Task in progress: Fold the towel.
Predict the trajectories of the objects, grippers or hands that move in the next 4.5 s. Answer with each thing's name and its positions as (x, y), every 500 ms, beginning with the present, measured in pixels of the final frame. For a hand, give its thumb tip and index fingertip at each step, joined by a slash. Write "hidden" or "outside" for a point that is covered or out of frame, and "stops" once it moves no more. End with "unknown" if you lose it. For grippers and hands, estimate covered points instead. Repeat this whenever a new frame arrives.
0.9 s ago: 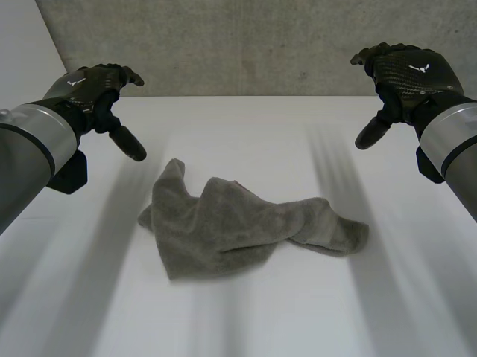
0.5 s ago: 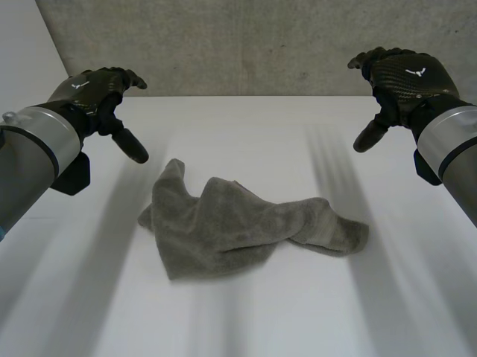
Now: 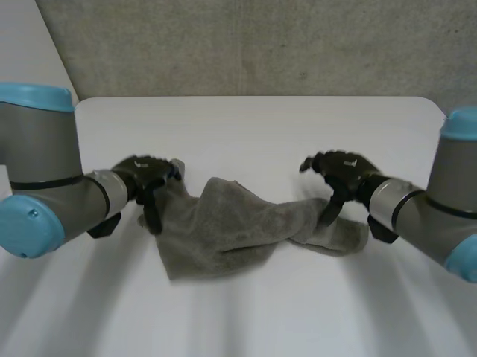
gray towel: (239, 224) (231, 228) (229, 207) (232, 196) (245, 198) (257, 200) (243, 208) (237, 210) (234, 213) (241, 213)
left hand: (157, 231)/(179, 178) (155, 220)/(168, 202) (154, 232)/(170, 186) (154, 234)/(172, 178) (156, 221)/(176, 181) (158, 208)/(180, 184) (140, 252)/(170, 221) (132, 249)/(163, 198) (139, 237)/(164, 180) (127, 257)/(144, 229)
right hand: (323, 224)/(302, 170) (320, 220)/(300, 193) (312, 211)/(281, 179) (314, 211)/(278, 176) (330, 223)/(299, 193) (346, 236)/(320, 210) (354, 262)/(323, 236) (354, 267)/(323, 242) (350, 266)/(323, 243) (359, 271)/(335, 254)

